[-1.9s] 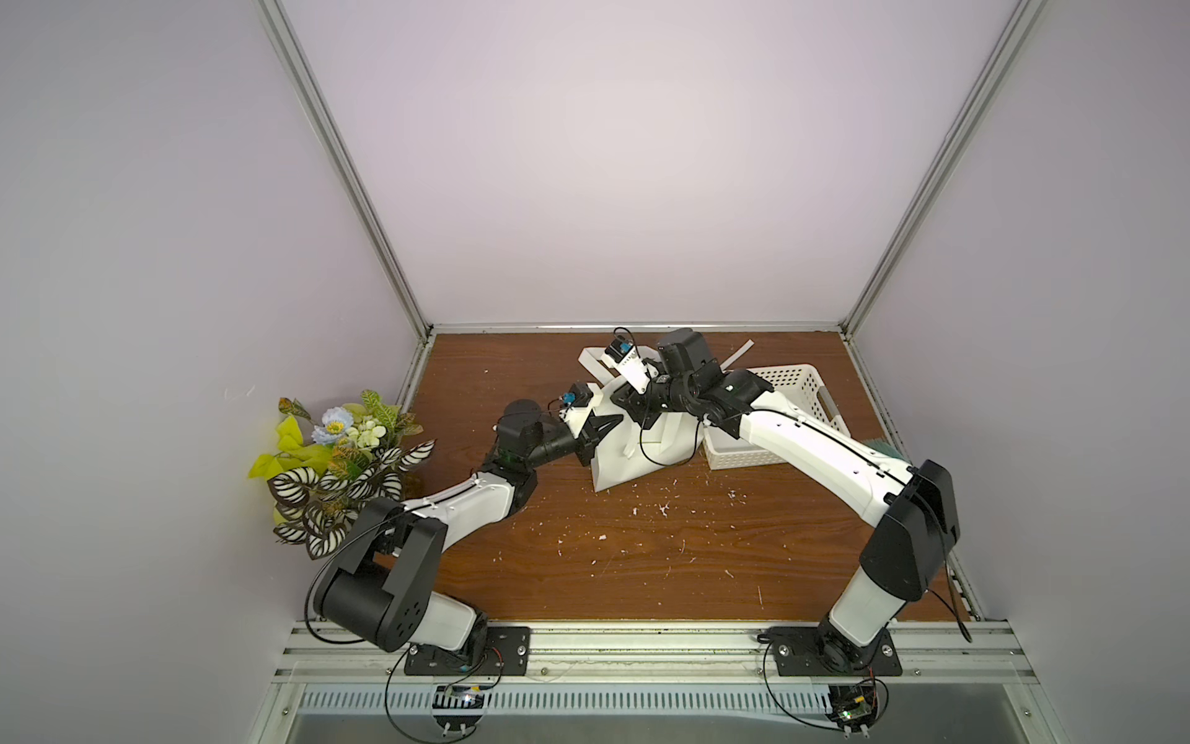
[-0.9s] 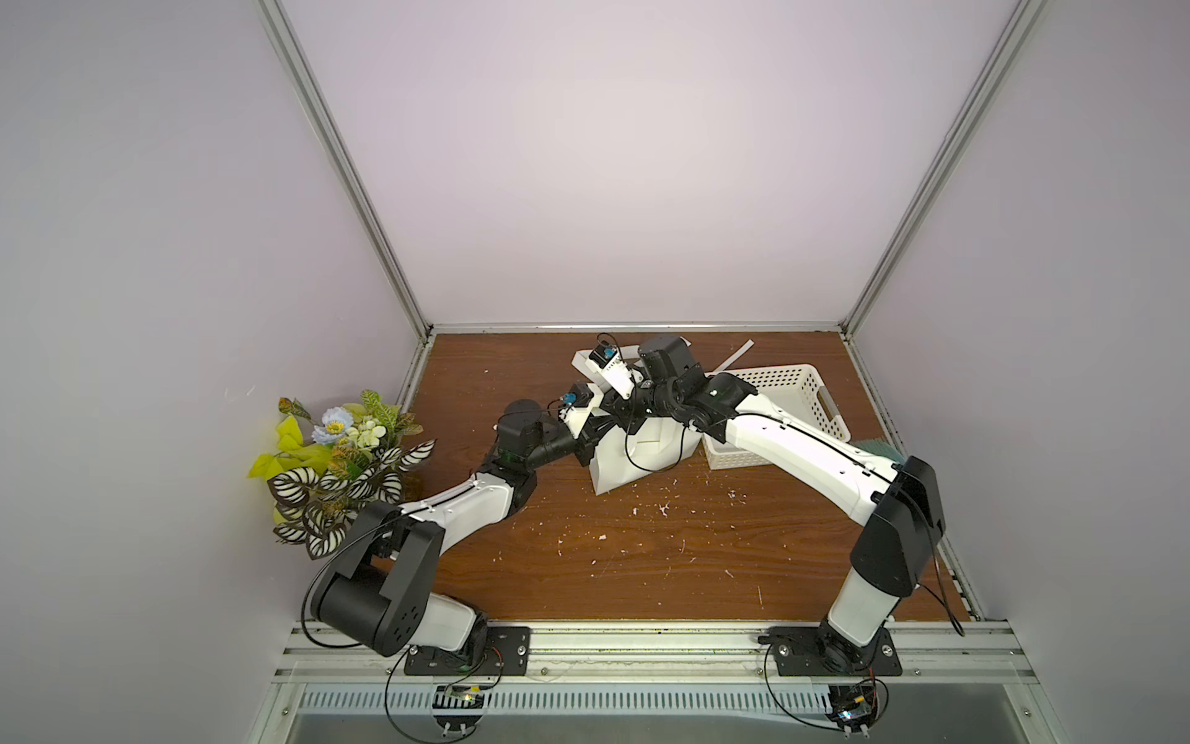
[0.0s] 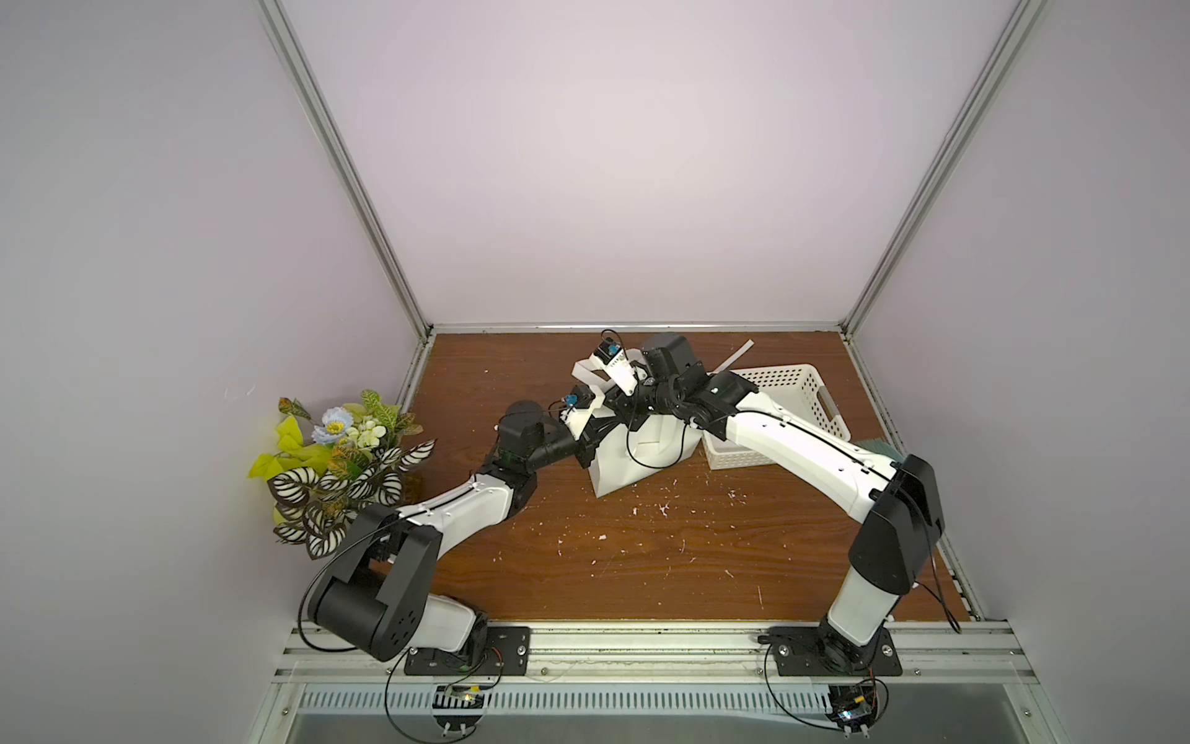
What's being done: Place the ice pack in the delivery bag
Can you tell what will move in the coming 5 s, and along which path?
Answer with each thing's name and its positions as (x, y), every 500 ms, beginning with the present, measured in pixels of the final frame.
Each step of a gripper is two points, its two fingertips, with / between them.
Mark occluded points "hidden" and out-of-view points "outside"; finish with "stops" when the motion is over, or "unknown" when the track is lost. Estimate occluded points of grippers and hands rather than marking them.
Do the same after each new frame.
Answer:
robot's left gripper: (621, 419)/(621, 420) (621, 416)/(622, 418) (610, 405)/(624, 425) (574, 402)/(608, 436) (553, 337)/(599, 355) (622, 292)/(663, 305) (665, 320)/(698, 329) (678, 341)/(707, 349) (684, 360)/(708, 367) stops
robot's right gripper: (604, 398)/(609, 392) (651, 375)/(671, 358) (694, 388)/(725, 367) (691, 423)/(718, 399) (690, 421)/(717, 392) (681, 415)/(704, 383) (685, 410)/(707, 374) (689, 400)/(708, 363) (683, 394)/(697, 360) (680, 390)/(683, 364) (675, 384)/(676, 366)

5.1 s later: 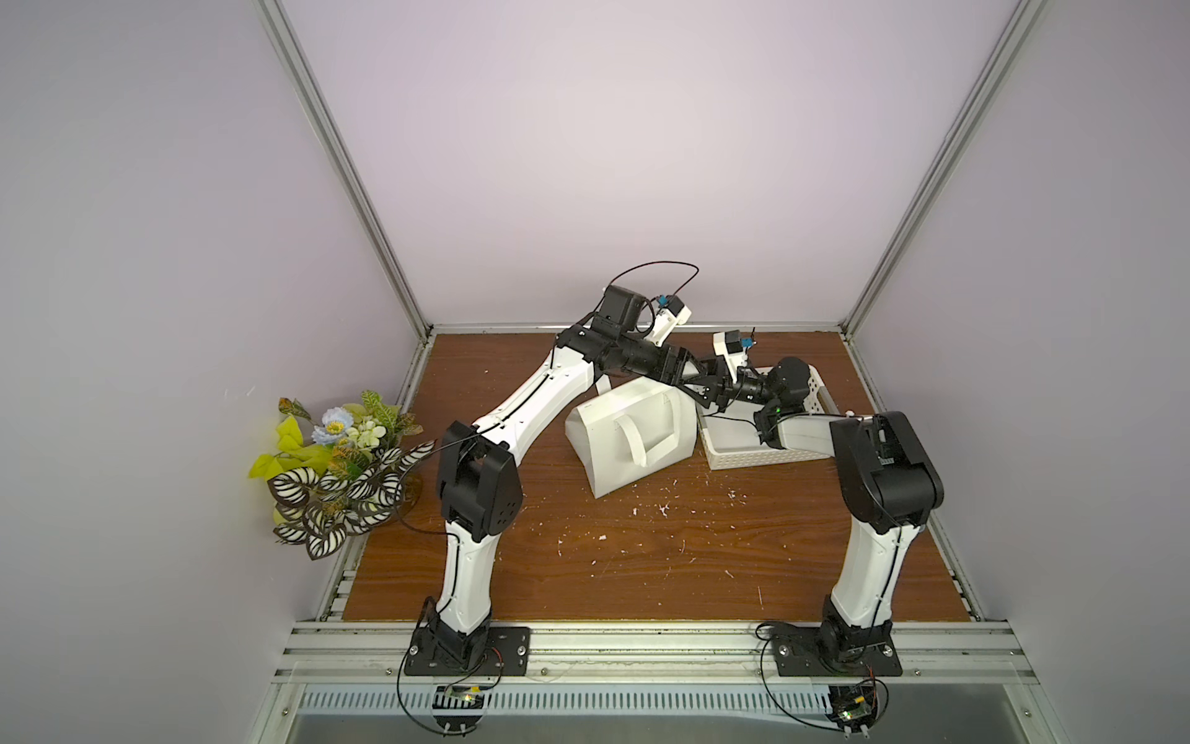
robot's left gripper: (686, 367)/(707, 374) (679, 366)/(702, 375) (657, 316)/(687, 330) (617, 338)/(643, 354) (617, 357)/(638, 373) (622, 369)/(641, 383) (617, 376)/(633, 390) (622, 387)/(630, 393) (623, 387)/(628, 391) (639, 366)/(651, 377) (651, 370)/(659, 377)

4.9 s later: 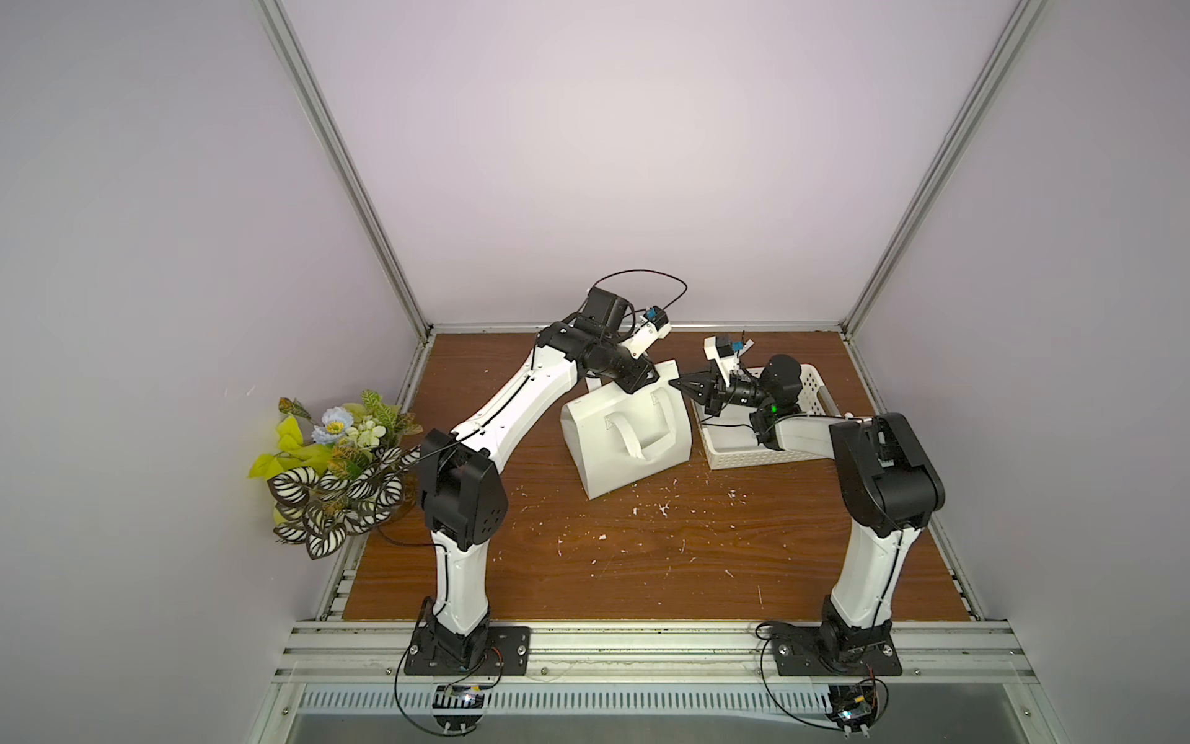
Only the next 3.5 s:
robot's left gripper: (650, 370)/(659, 378) (658, 375)/(659, 376) (662, 375)/(663, 376) (652, 358)/(675, 379) (614, 318)/(655, 346) (472, 364)/(530, 361) (448, 437)/(495, 425) (443, 424)/(491, 414)
robot's right gripper: (669, 381)/(669, 381) (670, 382)/(670, 379) (699, 383)/(714, 355) (712, 370)/(738, 346) (731, 371)/(766, 352) (778, 400)/(828, 400) (780, 433)/(829, 436) (774, 427)/(821, 428)

